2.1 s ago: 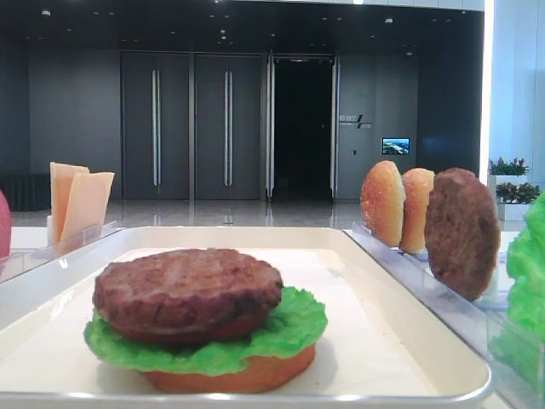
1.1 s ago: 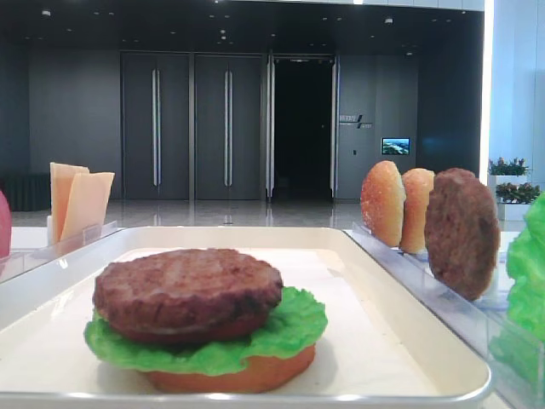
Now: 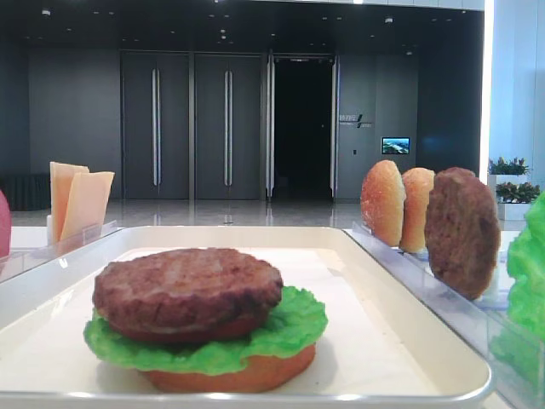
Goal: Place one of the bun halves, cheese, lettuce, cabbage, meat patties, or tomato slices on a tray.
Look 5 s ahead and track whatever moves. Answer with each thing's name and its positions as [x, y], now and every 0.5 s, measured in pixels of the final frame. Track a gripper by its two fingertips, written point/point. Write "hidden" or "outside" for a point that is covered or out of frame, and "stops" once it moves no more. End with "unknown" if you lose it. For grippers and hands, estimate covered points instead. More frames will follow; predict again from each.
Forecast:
pale orange cheese slice: [85, 210] [85, 210] [85, 210] [85, 210] [85, 210] [85, 210] [85, 210] [86, 211] [97, 198] [134, 130] [135, 134]
robot's left gripper: outside outside outside/[9, 123] [38, 141]/[93, 138] [88, 140]/[144, 138] [97, 184]/[150, 185] [90, 189]/[139, 192] [90, 199]/[116, 202] [108, 181]/[110, 181] [133, 112]/[135, 111] [168, 26]/[170, 23]

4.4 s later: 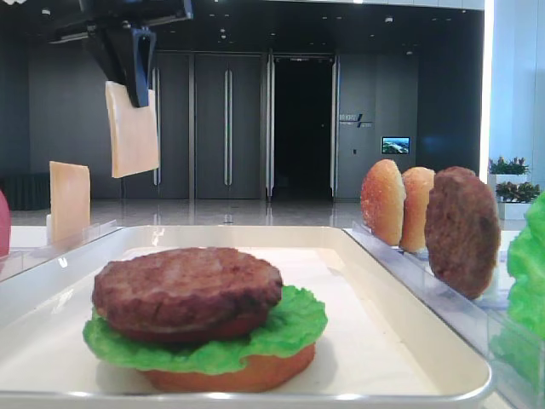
pale orange cheese slice: [134, 129] [135, 133] [137, 137] [148, 162] [167, 201] [180, 223] [171, 271] stops
robot's left gripper: [135, 113]/[137, 113] [162, 56]/[164, 54] [144, 78]/[147, 75] [151, 112]/[152, 109] [180, 147]/[182, 144] [179, 179]/[181, 176] [127, 251]/[169, 205] [113, 171]/[161, 127] outside outside outside

